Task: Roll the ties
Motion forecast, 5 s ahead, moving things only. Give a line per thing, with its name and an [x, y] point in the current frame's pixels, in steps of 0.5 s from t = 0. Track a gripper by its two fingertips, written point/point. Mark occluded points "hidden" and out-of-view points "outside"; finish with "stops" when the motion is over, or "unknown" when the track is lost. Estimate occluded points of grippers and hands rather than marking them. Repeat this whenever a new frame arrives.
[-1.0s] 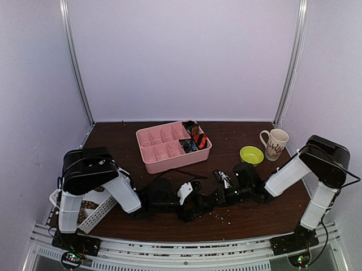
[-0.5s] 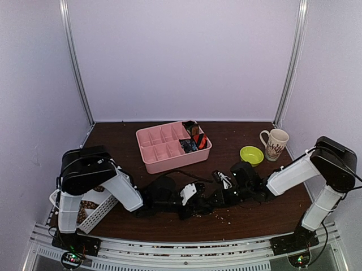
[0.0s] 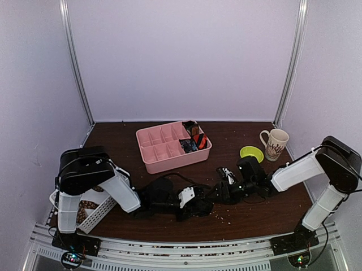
black rolled tie: [203, 207] [203, 206] [201, 206] [200, 201] [201, 187] [202, 159] [193, 130] [185, 122] [183, 128] hidden hidden
left gripper: [211, 211]/[209, 202] [210, 211]/[208, 201] [208, 212]/[206, 200] [201, 206]/[196, 191] [187, 186]/[173, 167] [175, 172]/[160, 152] [171, 168]/[156, 149] [157, 167]/[142, 152] [147, 170]/[131, 157] [139, 169]/[124, 158] [137, 169]/[122, 158]
right gripper: [207, 201]/[205, 195] [200, 205]/[199, 198] [198, 207]/[197, 199] [199, 204]/[198, 197] [203, 189]/[204, 184] [206, 162]/[207, 158] [196, 134]/[197, 130] [187, 128]/[185, 123] [184, 137]/[181, 132] [179, 150]/[176, 145] [177, 155]/[175, 150]

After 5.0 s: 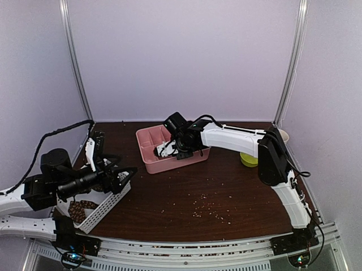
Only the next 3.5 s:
left gripper: [137, 169]/[122, 158] [136, 169]/[120, 158] [136, 170]/[120, 158] [135, 170]/[119, 159] [134, 169]/[117, 159] [138, 171]/[121, 161] [141, 165]/[128, 159] [142, 158]/[135, 155]
right gripper: [177, 155]/[175, 150] [177, 155]/[175, 150] [178, 157]/[176, 151] [178, 158]/[175, 152] [177, 159]/[174, 153] [177, 150]/[173, 143] [180, 135]/[176, 126] [186, 126]/[190, 117]

